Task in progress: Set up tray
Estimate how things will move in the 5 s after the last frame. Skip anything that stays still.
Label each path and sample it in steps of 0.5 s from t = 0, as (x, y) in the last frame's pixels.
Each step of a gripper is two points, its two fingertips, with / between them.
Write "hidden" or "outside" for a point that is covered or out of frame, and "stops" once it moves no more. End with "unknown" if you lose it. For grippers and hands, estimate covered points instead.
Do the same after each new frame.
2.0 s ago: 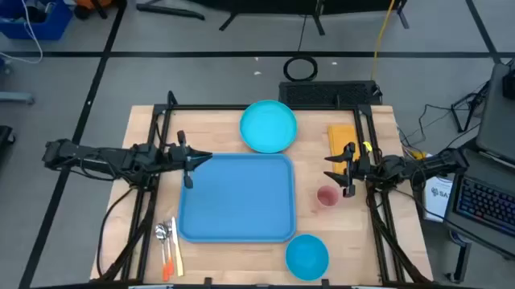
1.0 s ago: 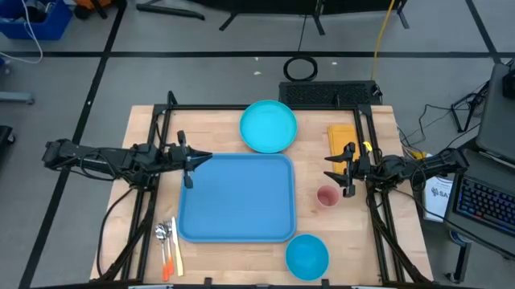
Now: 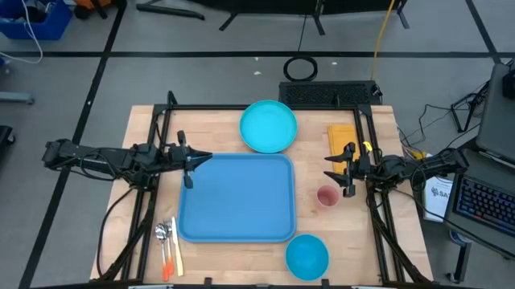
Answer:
pink cup: (327, 197) (327, 197) (327, 197) (327, 197) (327, 197) (327, 197) (327, 197) (327, 196) (322, 195) (317, 194) (307, 195)
robot's left gripper: (213, 153)/(213, 155) (212, 152)/(213, 154) (214, 152)/(214, 154) (229, 167)/(229, 169) (228, 162)/(229, 164) (226, 161)/(227, 163) (226, 162)/(227, 164) (226, 162)/(226, 164) (226, 162)/(226, 164) (226, 162)/(226, 164) (228, 166)/(228, 168)
robot's right gripper: (322, 175)/(322, 163) (324, 172)/(322, 162) (322, 173)/(321, 164) (323, 185)/(320, 174) (310, 192)/(308, 180) (314, 203)/(316, 192) (327, 210)/(330, 201) (328, 212)/(332, 198) (329, 208)/(330, 202) (328, 204)/(328, 204) (313, 202)/(313, 202)

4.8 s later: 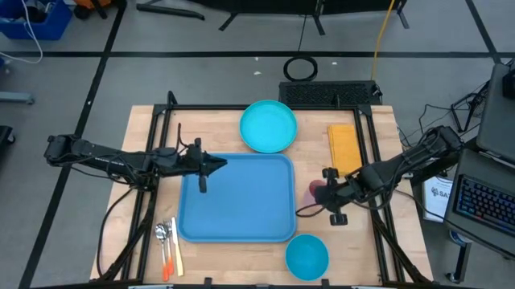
pink cup: (315, 193) (295, 198) (277, 203) (266, 210) (262, 214) (259, 220) (260, 215) (262, 198) (265, 192) stops
robot's left gripper: (227, 160)/(227, 162) (227, 177)/(227, 180) (234, 189)/(233, 192) (247, 193)/(245, 197) (254, 198)/(248, 209) (253, 206)/(247, 214) (251, 202)/(249, 207) (245, 184)/(244, 187) (244, 181)/(243, 184) (243, 181)/(242, 185) (245, 189)/(244, 193)
robot's right gripper: (319, 202)/(319, 202) (302, 205)/(302, 205) (283, 208)/(283, 208) (273, 214)/(273, 214) (269, 217)/(269, 217) (271, 219)/(271, 219) (270, 215)/(270, 215) (274, 197)/(274, 197) (272, 199)/(272, 199) (267, 200)/(267, 199) (268, 198)/(266, 191)

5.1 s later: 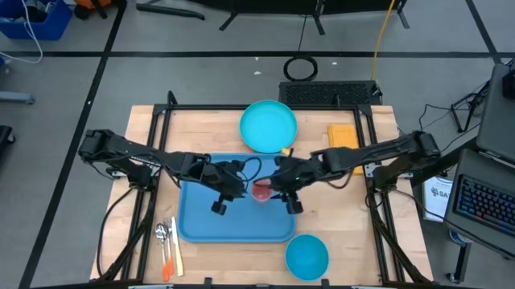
pink cup: (262, 191) (262, 191) (258, 188) (247, 180) (226, 171) (205, 168) (197, 166) stops
robot's left gripper: (247, 192)/(246, 196) (256, 189)/(252, 200) (255, 195)/(254, 196) (247, 188)/(247, 188) (229, 182)/(229, 183) (209, 178)/(209, 178) (199, 173)/(199, 173) stops
robot's right gripper: (271, 198)/(269, 189) (285, 200)/(281, 188) (289, 199)/(285, 187) stops

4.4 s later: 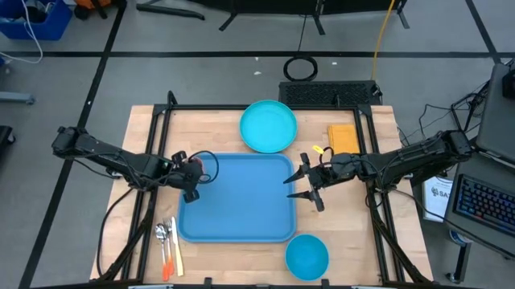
robot's left gripper: (199, 175)/(200, 177) (200, 173)/(200, 176) (207, 168)/(208, 172) (211, 170)/(213, 177) (218, 171)/(220, 177) (218, 175)/(220, 180) stops
robot's right gripper: (287, 196)/(283, 184) (287, 196)/(283, 184) (287, 196)/(283, 184) (286, 194)/(283, 181) (280, 188)/(278, 175) (276, 171)/(278, 160) (280, 138)/(285, 134) (294, 125)/(300, 123) (288, 128)/(294, 127) (292, 126)/(298, 125) (292, 126)/(299, 125)

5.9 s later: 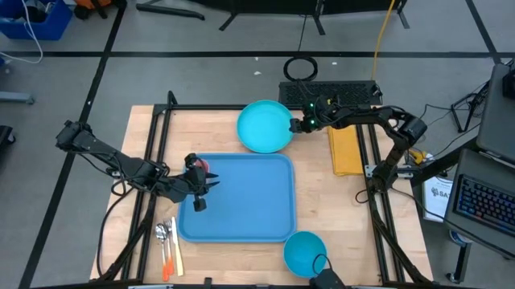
teal plate: (265, 126) (266, 132) (267, 138) (262, 156) (255, 176) (249, 196) (246, 198) (244, 200) (242, 204) stops
robot's right gripper: (289, 129)/(292, 129) (290, 128)/(290, 128) (291, 129)/(291, 129) (284, 151)/(284, 151) (279, 171)/(279, 171) (271, 176)/(271, 176) (269, 176)/(269, 176) (267, 180)/(267, 180) (264, 182)/(264, 182) stops

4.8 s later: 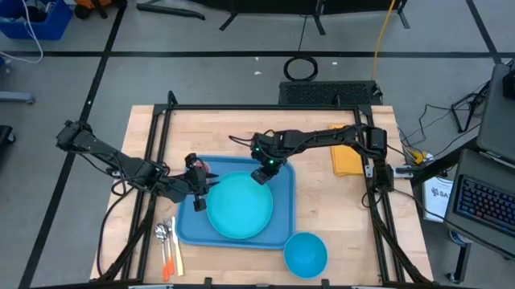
blue bowl: (305, 254) (305, 254) (305, 254) (305, 254) (305, 254) (305, 254) (305, 254) (305, 254) (302, 248) (288, 236) (269, 215)
robot's right gripper: (260, 182)/(261, 181) (259, 183)/(261, 182) (256, 184)/(259, 181) (272, 196)/(273, 192) (291, 219)/(294, 211) (300, 231)/(302, 221) (302, 234)/(303, 224) (304, 236)/(306, 227) (304, 231)/(304, 230) (288, 220)/(288, 220) (270, 192)/(270, 192)

